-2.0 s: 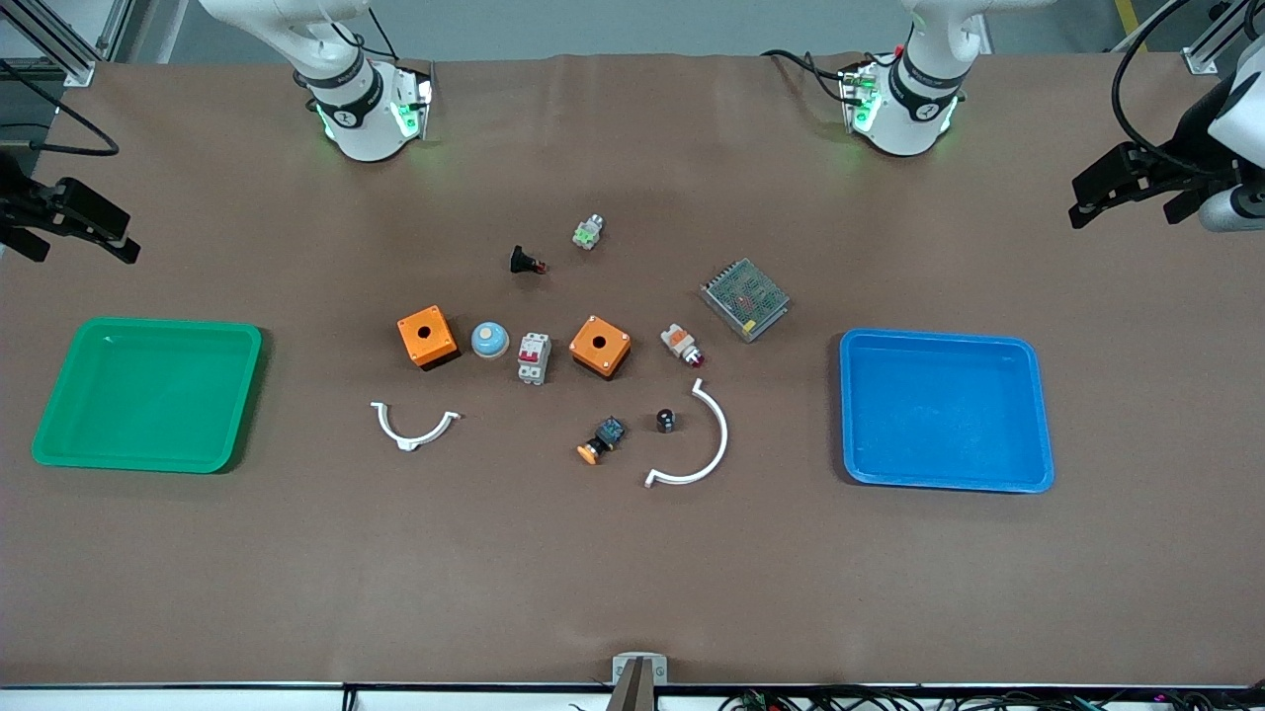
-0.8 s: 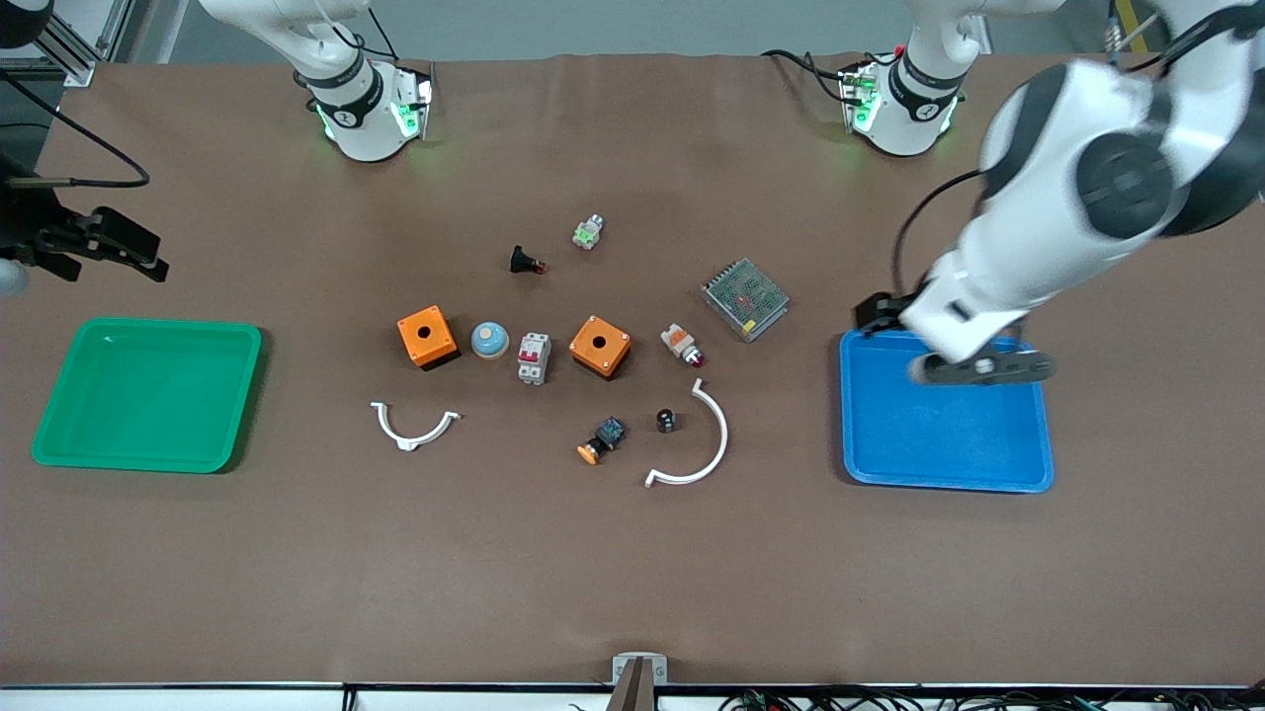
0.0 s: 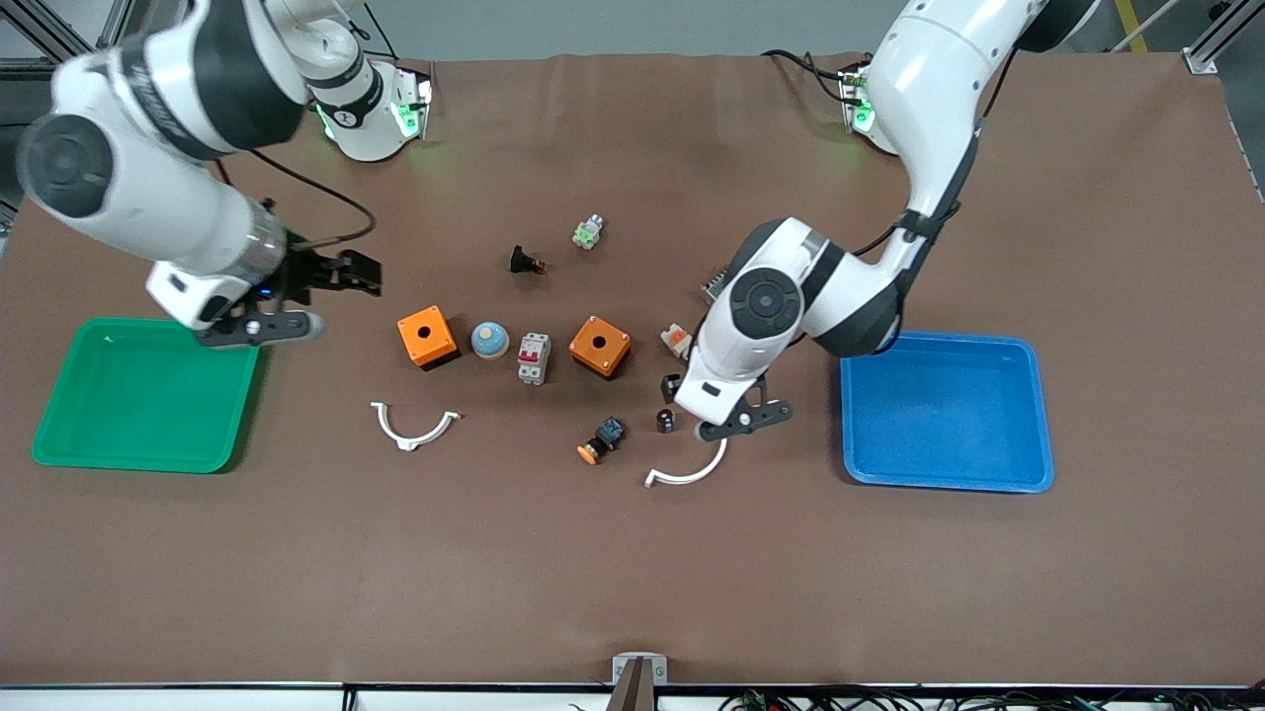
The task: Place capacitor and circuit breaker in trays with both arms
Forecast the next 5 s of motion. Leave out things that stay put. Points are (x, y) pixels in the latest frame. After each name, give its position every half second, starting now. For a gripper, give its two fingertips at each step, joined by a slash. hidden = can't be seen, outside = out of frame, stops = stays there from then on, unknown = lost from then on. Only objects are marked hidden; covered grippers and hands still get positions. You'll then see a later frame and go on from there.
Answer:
small black cylindrical capacitor: (666, 419) hidden hidden hidden hidden (773, 445) (888, 453) (943, 416) (949, 403) stops
white circuit breaker with red switch: (534, 357) (534, 357) (534, 357) (534, 357) (534, 357) (534, 358) (533, 360) (522, 363) (422, 356) (242, 363) (150, 375)
robot's left gripper: (678, 399)/(725, 386) (648, 420)/(684, 410) (650, 423)/(680, 414) (656, 422)/(677, 416) (677, 435)/(696, 429) (783, 455)/(802, 445) (893, 455)/(910, 442) (944, 413)/(959, 399) (945, 407)/(958, 394) (944, 407)/(959, 393) (943, 427)/(976, 397)
robot's right gripper: (313, 297)/(377, 289) (460, 300)/(518, 300) (498, 326)/(551, 329) (504, 345)/(556, 350) (506, 352)/(553, 356) (511, 356)/(549, 360) (520, 359)/(542, 361) (513, 362)/(534, 365) (409, 355)/(433, 361) (199, 366)/(224, 368) (122, 378)/(147, 378)

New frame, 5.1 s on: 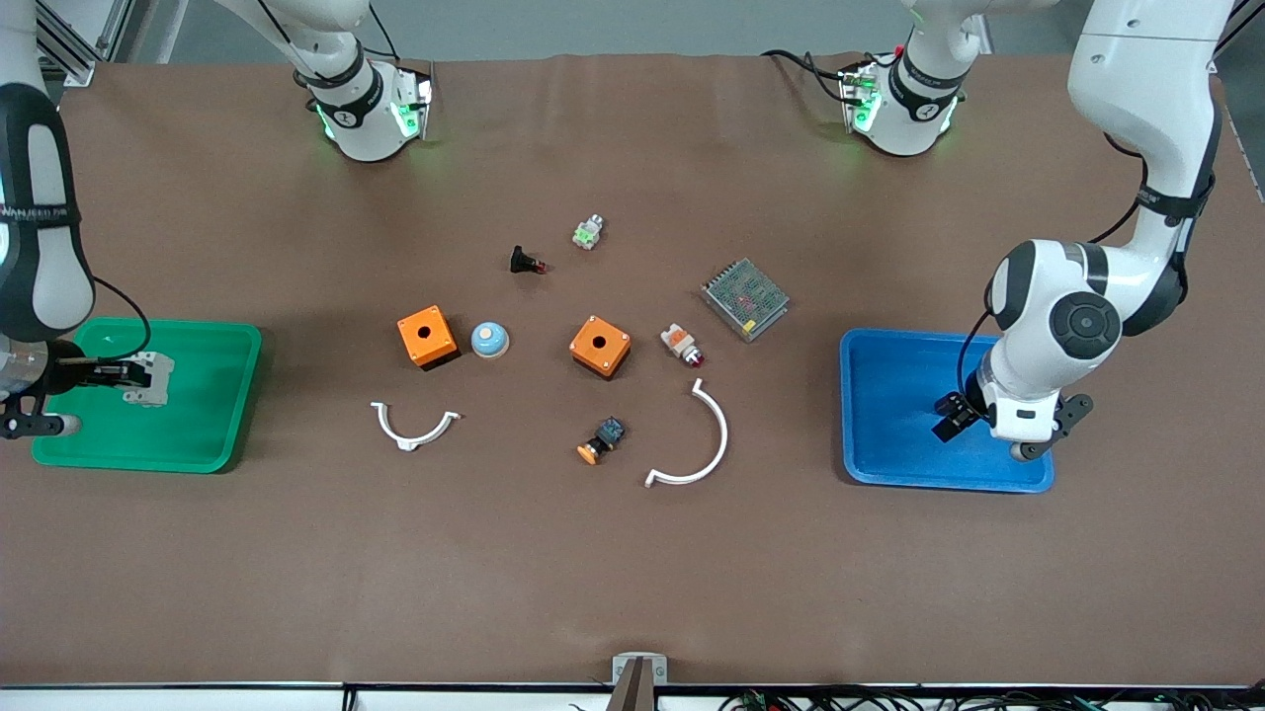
white circuit breaker with red switch: (146, 377) (163, 390) stops
robot's left gripper: (944, 432)/(980, 399) (957, 429)/(1008, 398) (1037, 378)/(1110, 355) (1086, 309)/(1178, 299) (1093, 249)/(1185, 243) (1076, 237)/(1166, 233) (1061, 236)/(1148, 234) (1059, 233)/(1145, 231) (1060, 233)/(1146, 231) (1065, 230)/(1152, 228) (1070, 229)/(1158, 227)
robot's right gripper: (121, 381)/(145, 381) (140, 394)/(162, 394) (141, 398)/(164, 397) (98, 399)/(154, 397) (89, 367)/(154, 368) (122, 326)/(191, 329) (52, 297)/(131, 301) (47, 298)/(126, 302) (36, 297)/(118, 302) stops

